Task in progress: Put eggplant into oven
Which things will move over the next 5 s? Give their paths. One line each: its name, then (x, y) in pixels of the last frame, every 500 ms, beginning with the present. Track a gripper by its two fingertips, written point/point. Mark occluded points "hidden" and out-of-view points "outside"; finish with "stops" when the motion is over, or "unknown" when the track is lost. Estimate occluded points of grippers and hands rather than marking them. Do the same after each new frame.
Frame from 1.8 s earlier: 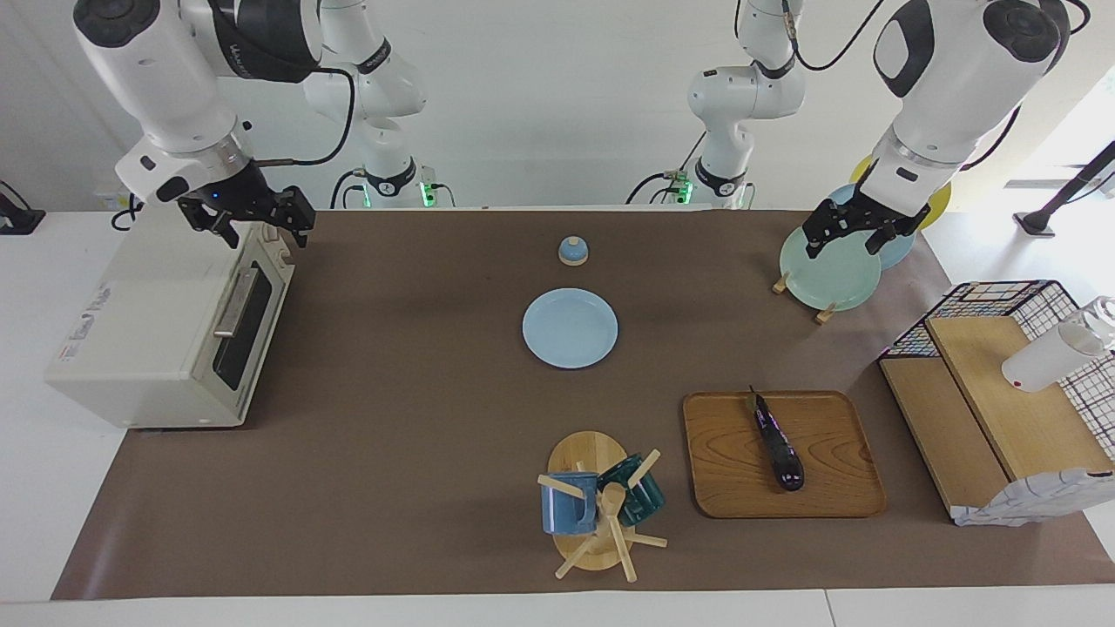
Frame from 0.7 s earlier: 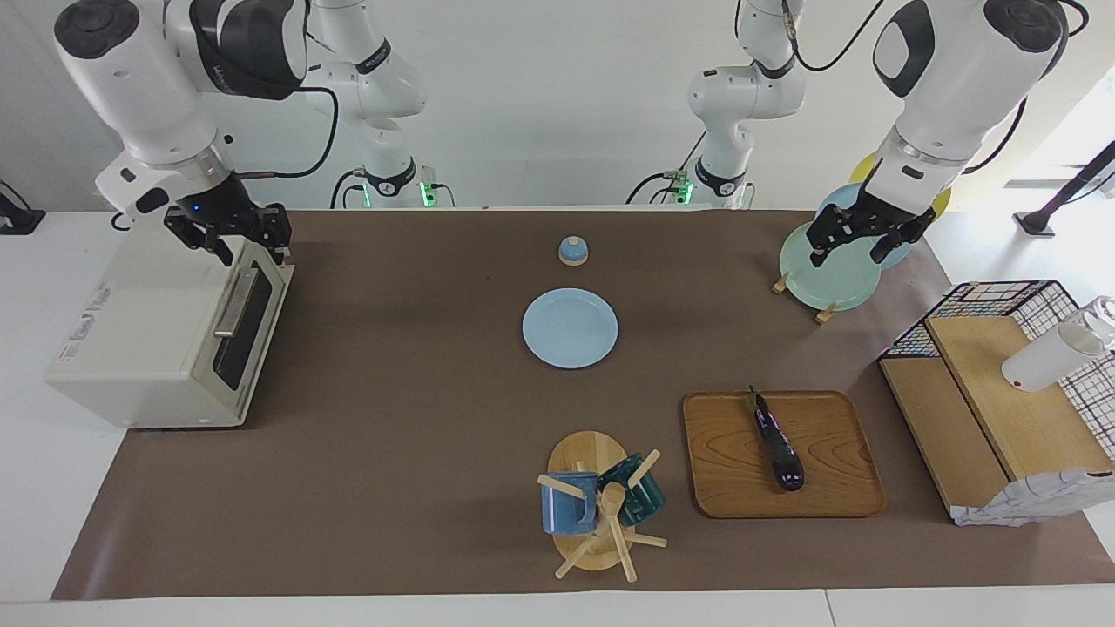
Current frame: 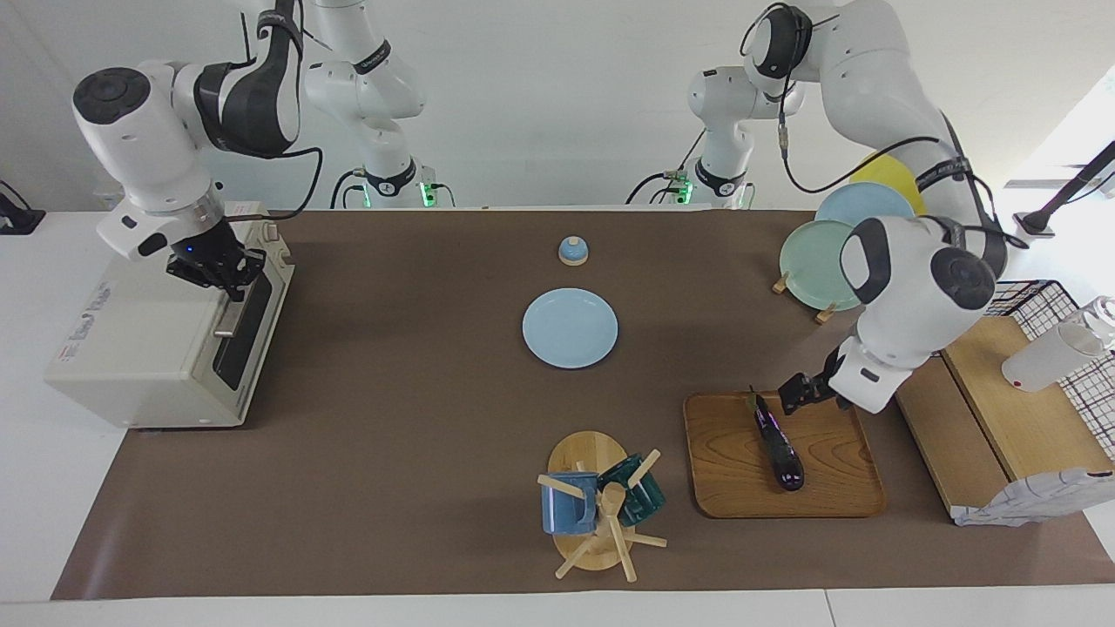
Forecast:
dark purple eggplant: (779, 444) (779, 444) (779, 444) (778, 442) (756, 402) (651, 342) (570, 316) stops
oven door with glass window: (247, 326) (248, 326) (250, 327) (247, 326) (247, 326) (247, 326) (247, 326) (255, 329) (273, 333) (287, 341) (301, 350)
robot's left gripper: (791, 411)/(842, 406) (782, 463)/(831, 458) (768, 462)/(816, 458) (773, 463)/(797, 461) (756, 418)/(779, 413) (601, 351)/(623, 348) (556, 329)/(576, 329) (557, 330)/(584, 330) (605, 326)/(653, 325) (730, 317)/(781, 314) (796, 263)/(851, 262)
robot's right gripper: (237, 296)/(237, 296) (231, 305)/(231, 305) (258, 310)/(258, 310) (288, 328)/(289, 328) (268, 305)/(269, 305) (241, 297)/(242, 297) (240, 298)/(241, 298) (268, 303)/(269, 303) (320, 323)/(320, 323) (344, 339)/(344, 339) (356, 341)/(356, 341)

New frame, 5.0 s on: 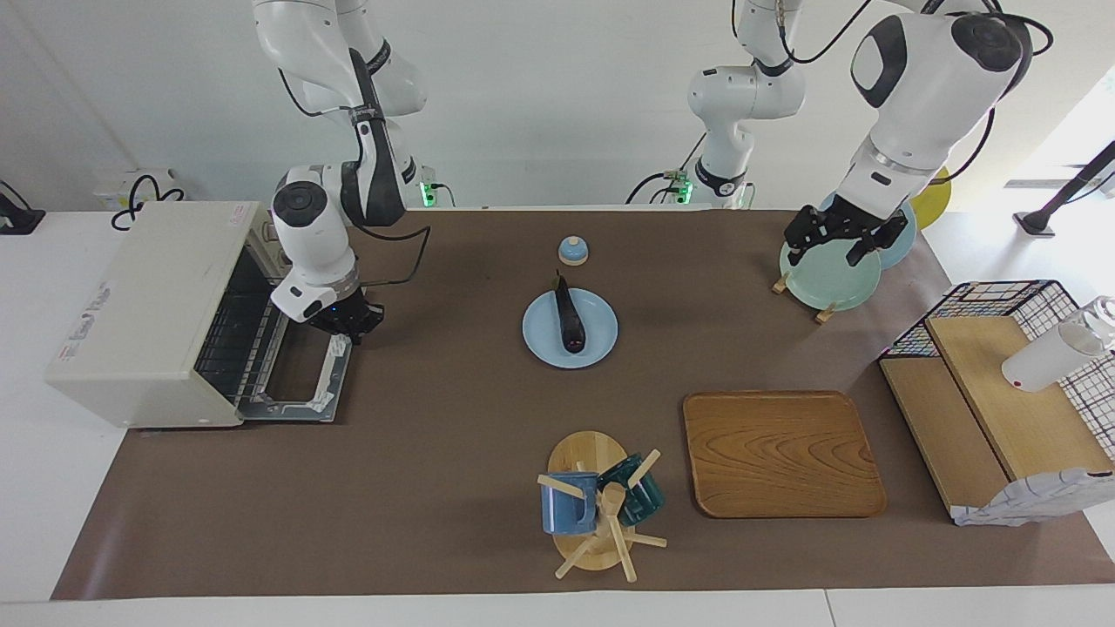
dark purple eggplant: (570, 319) (570, 319) (570, 319) (570, 319) (570, 319) (561, 319) (529, 322) (442, 330) (336, 329) (247, 334) (236, 330)
light blue plate: (570, 327) (570, 327) (570, 327) (570, 327) (570, 327) (563, 326) (535, 322) (449, 331) (345, 327) (257, 331) (249, 330)
robot's left gripper: (797, 260)/(851, 259) (807, 244)/(863, 243) (822, 249)/(878, 247) (824, 260)/(880, 258) (821, 252)/(878, 249) (820, 242)/(876, 241) stops
robot's right gripper: (356, 341)/(357, 341) (400, 339)/(400, 339) (481, 320)/(517, 316) (599, 293)/(647, 294) (609, 319)/(644, 320) (611, 322)/(621, 322) (585, 316)/(586, 316) (467, 326)/(468, 326) (357, 318)/(359, 318) (304, 316)/(306, 316) (291, 321)/(295, 320)

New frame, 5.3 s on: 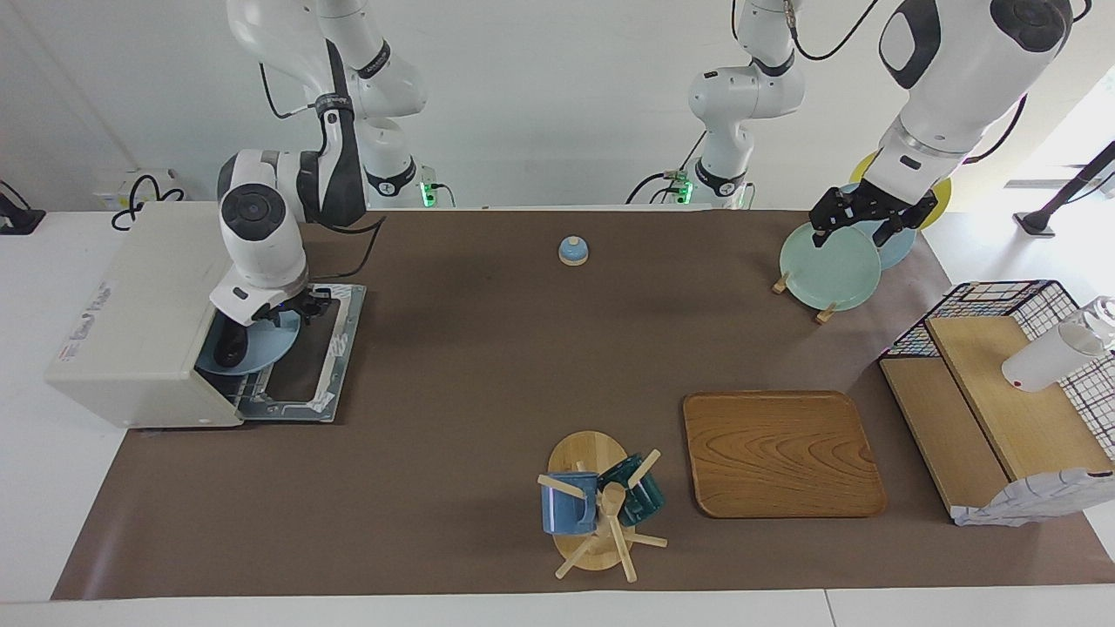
light blue plate: (247, 329) (249, 329) (249, 329) (249, 329) (249, 329) (232, 326) (210, 329) stops
oven door with glass window: (303, 352) (303, 352) (303, 352) (303, 352) (303, 352) (289, 341) (248, 326) stops
robot's right gripper: (279, 322)/(304, 320) (333, 328)/(346, 326) (357, 350)/(358, 350) (355, 353)/(356, 353) (356, 353)/(356, 353) (332, 333)/(333, 333) (242, 304)/(243, 304) (227, 277)/(229, 277) (234, 261)/(269, 254) (243, 256)/(307, 247) (234, 253)/(298, 245)

